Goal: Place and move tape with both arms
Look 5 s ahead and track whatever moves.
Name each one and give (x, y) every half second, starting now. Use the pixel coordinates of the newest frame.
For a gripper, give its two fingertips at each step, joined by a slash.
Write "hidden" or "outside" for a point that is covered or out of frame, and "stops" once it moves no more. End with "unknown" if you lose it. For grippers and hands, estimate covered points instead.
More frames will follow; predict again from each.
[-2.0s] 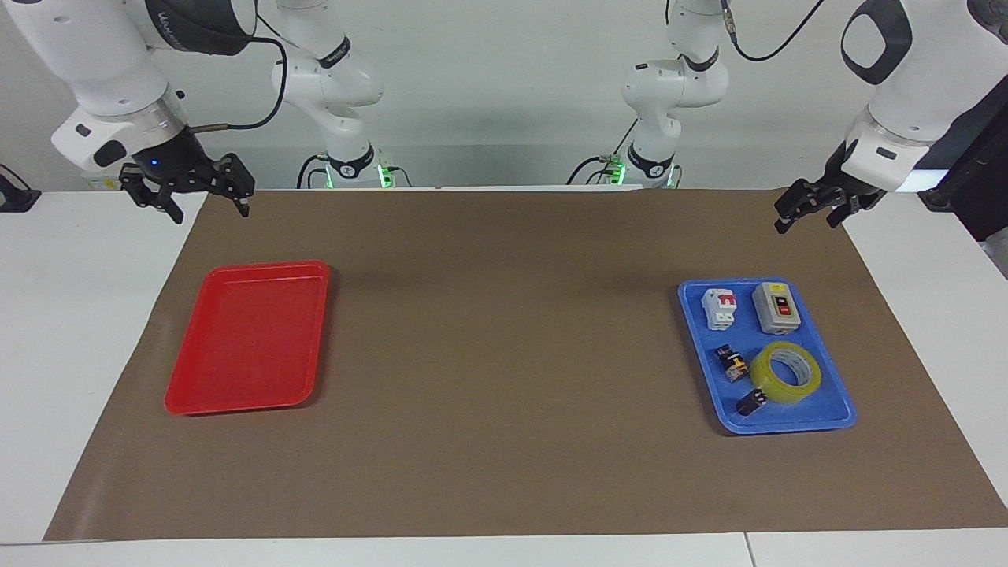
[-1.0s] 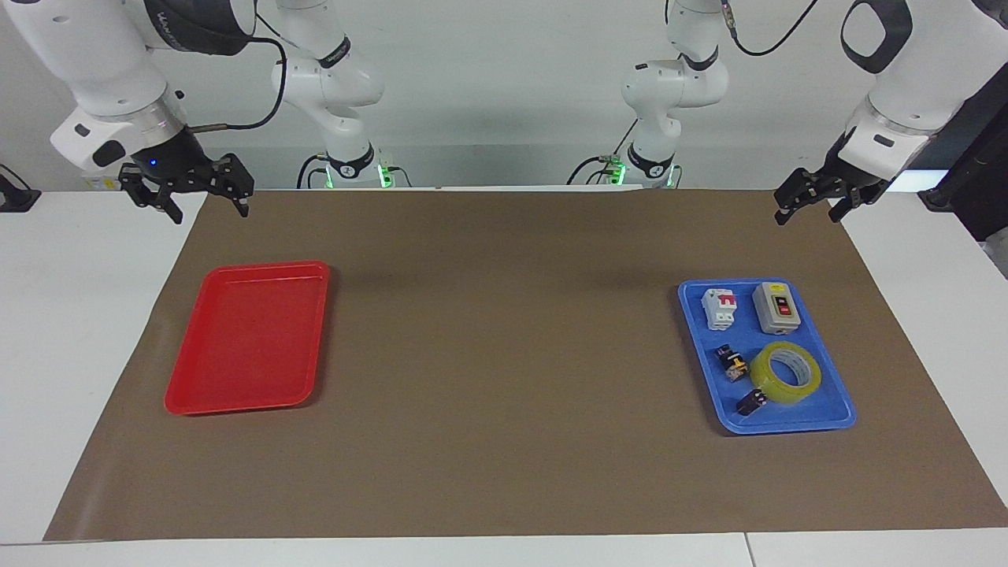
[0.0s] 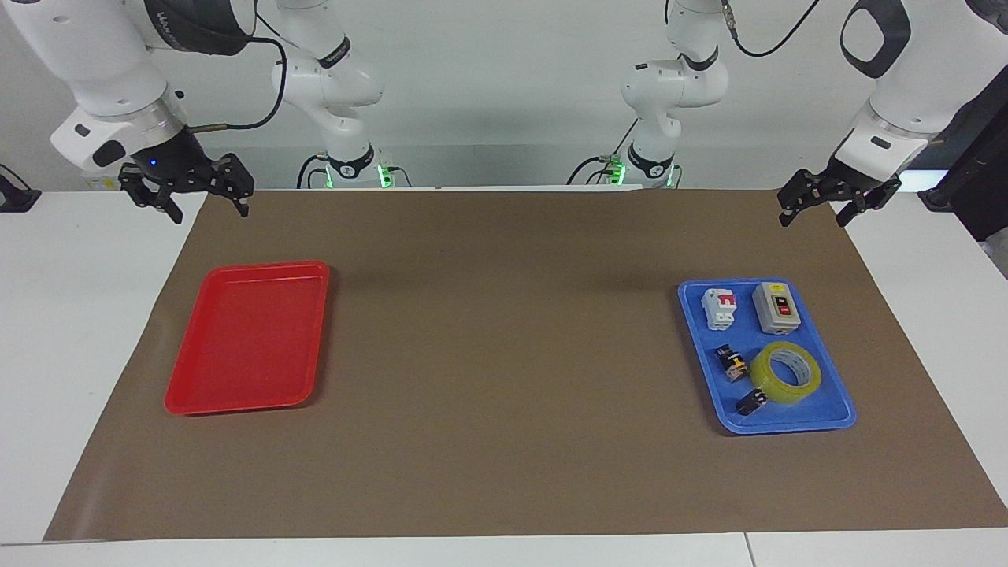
yellow tape roll: (786, 372) (786, 372) (786, 372) (786, 372) (786, 372) (786, 372) (786, 372) (786, 370) (796, 347) (699, 341) (581, 336)
robot's left gripper: (791, 221)/(843, 220) (805, 289)/(854, 285) (806, 345)/(851, 338) (798, 369)/(841, 362) (789, 370)/(829, 363) (789, 371)/(826, 362) (784, 371)/(815, 363) (800, 371)/(809, 369) (816, 347)/(825, 345) (711, 344)/(721, 341) (588, 337)/(597, 334)

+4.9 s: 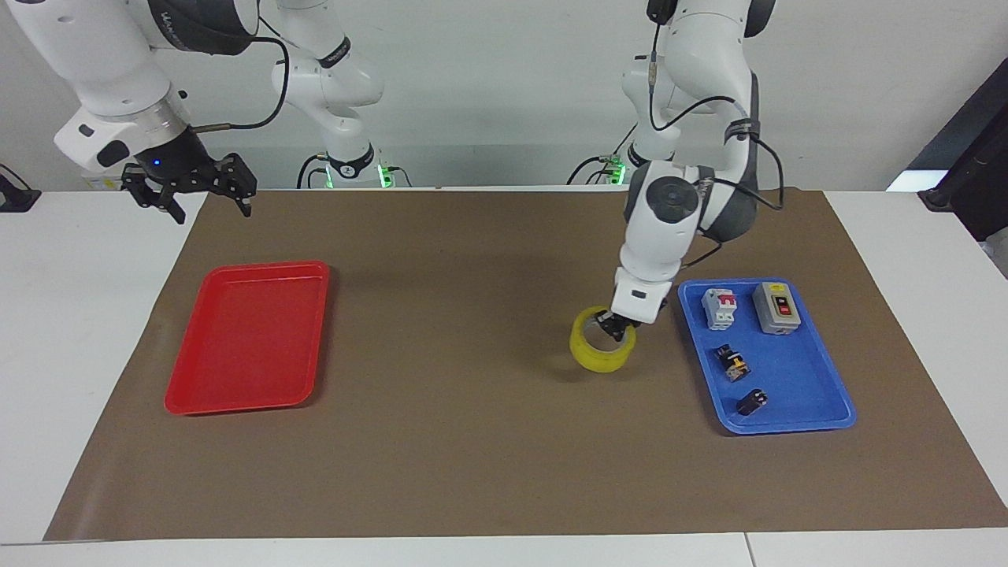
yellow tape roll: (602, 339) (517, 329) (510, 330) (507, 331) (507, 331) (507, 331) (507, 331) (487, 331) (393, 331) (288, 321) (252, 321)
robot's left gripper: (617, 340)/(626, 336) (534, 331)/(543, 329) (520, 337)/(541, 329) (579, 311)/(621, 297) (715, 279)/(759, 269) (791, 236)/(839, 231) (801, 226)/(850, 222) (794, 222)/(843, 219) stops
robot's right gripper: (183, 218)/(244, 212) (183, 218)/(244, 212) (183, 218)/(244, 212) (232, 234)/(290, 226) (403, 293)/(452, 283) (452, 328)/(494, 317) (471, 339)/(502, 331) (479, 339)/(488, 337) (386, 343)/(397, 341) (246, 334)/(258, 330) (217, 335)/(228, 331)

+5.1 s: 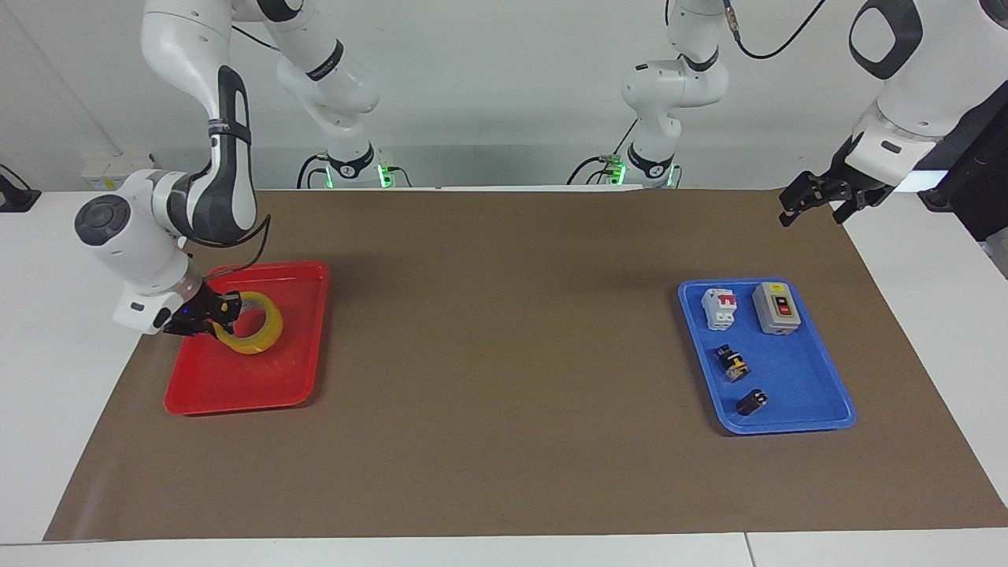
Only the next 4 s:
robot's right gripper: (217, 335)/(228, 331) (228, 334)/(239, 330) (202, 330)/(248, 313) (194, 279)/(250, 268) (208, 224)/(266, 218) (197, 208)/(255, 203) (201, 205)/(259, 200) (194, 207)/(253, 201) (180, 205)/(241, 202)

